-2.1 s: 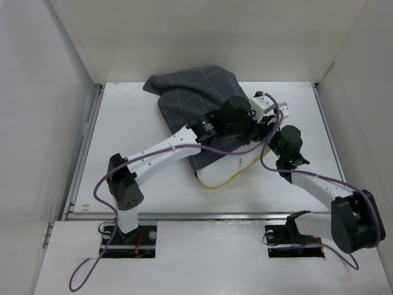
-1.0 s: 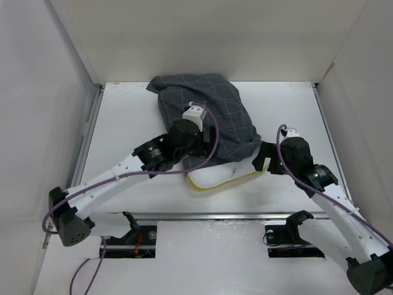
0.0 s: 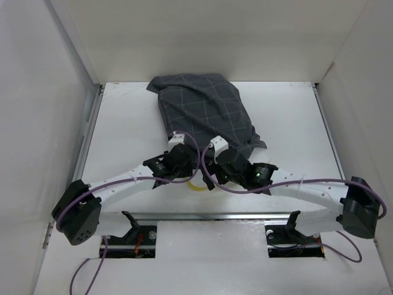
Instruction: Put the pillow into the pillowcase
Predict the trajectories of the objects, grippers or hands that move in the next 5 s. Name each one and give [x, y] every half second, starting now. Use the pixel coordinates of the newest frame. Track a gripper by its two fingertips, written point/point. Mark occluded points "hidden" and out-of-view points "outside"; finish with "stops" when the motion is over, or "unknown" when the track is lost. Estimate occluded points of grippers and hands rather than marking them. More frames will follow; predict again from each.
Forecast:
white pillow with yellow edge: [211, 134] [211, 133] [210, 131] [208, 122] [194, 118] [169, 121] [157, 124] hidden [154, 123] hidden hidden
dark grey checked pillowcase: [205, 118] [206, 118] [206, 117] [204, 112] [185, 114] [160, 118] [149, 123] stops
robot's left gripper: [179, 169]/[189, 169] [176, 165]/[187, 165] [187, 159]/[188, 159] [194, 149]/[196, 150] [192, 153]/[193, 154] [184, 152]/[197, 158] [181, 142]/[206, 145] [196, 152]/[214, 158] [184, 144]/[200, 148] [184, 137]/[185, 137] [178, 124]/[179, 124]
robot's right gripper: [203, 178]/[221, 167] [210, 174]/[215, 171] [216, 168]/[216, 168] [210, 138]/[210, 138] [197, 118]/[197, 118] [165, 128]/[185, 124] [192, 155]/[210, 151] [253, 132]/[271, 139] [250, 137]/[267, 143] [237, 138]/[254, 139] [205, 133]/[218, 128]

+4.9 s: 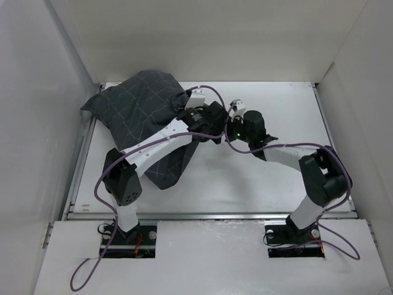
white pillow with yellow edge: hidden hidden [165, 117] [172, 121] [174, 126] [174, 126] [174, 126] hidden hidden hidden hidden
dark grey checked pillowcase: [147, 123] [147, 123] [162, 124] [176, 128] [176, 133] [176, 133] [177, 133] [185, 135] [201, 139] [203, 137] [194, 129]
robot's left gripper: [177, 123]/[179, 123] [178, 126]/[180, 126] [182, 129]/[184, 129] [183, 132]/[204, 135] [195, 143]/[220, 150] [144, 128]/[167, 118] [137, 129]/[158, 117] [131, 113]/[152, 100] [135, 99]/[155, 90] [139, 124]/[157, 115] [129, 137]/[146, 125]
robot's right gripper: [207, 134]/[220, 129] [203, 122]/[204, 122] [228, 131]/[228, 131] [245, 145]/[245, 145] [255, 146]/[270, 148] [199, 161]/[210, 158] [188, 154]/[188, 154] [245, 166]/[246, 166] [276, 149]/[289, 154] [237, 136]/[249, 138] [258, 101]/[274, 104]

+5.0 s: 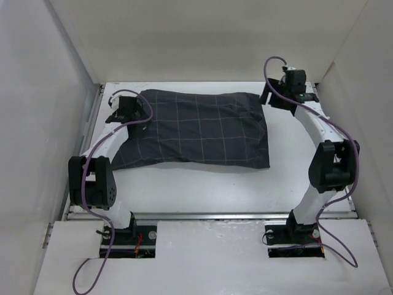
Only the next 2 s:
robot's left gripper: [128, 137]/[146, 125] [122, 122]/[141, 109] [119, 120]/[138, 107] [119, 120]/[138, 107] [121, 110]/[142, 97]
robot's right gripper: [258, 101]/[274, 104] [253, 119]/[259, 121] [272, 95]/[272, 95] [276, 123]/[280, 124] [276, 90]/[298, 92]

